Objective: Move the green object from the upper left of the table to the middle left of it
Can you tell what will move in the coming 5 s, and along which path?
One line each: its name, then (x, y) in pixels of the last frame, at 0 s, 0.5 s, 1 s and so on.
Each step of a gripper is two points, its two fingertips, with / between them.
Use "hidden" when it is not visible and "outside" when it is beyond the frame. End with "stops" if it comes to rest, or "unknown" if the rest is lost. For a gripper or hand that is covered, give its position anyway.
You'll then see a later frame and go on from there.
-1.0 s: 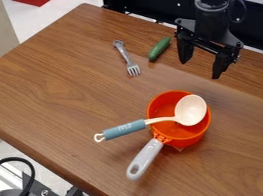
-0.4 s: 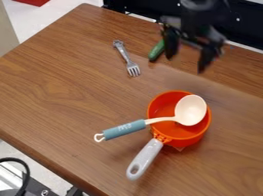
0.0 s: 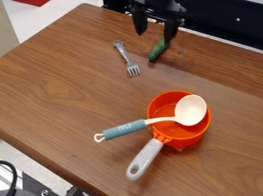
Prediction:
green toy cucumber: (159, 49) (163, 50) (166, 50) (169, 51) (162, 47) (161, 46) hidden hidden (71, 92) (69, 95) (69, 95)
black robot gripper: (140, 34)/(168, 44) (143, 41)/(168, 50) (147, 48)/(169, 57) (150, 55)/(170, 63) (151, 57)/(163, 61) (147, 57)/(156, 60) (122, 67)/(129, 70) (86, 85)/(92, 89) (50, 103)/(56, 108) (45, 96)/(59, 108) (53, 79)/(73, 91)

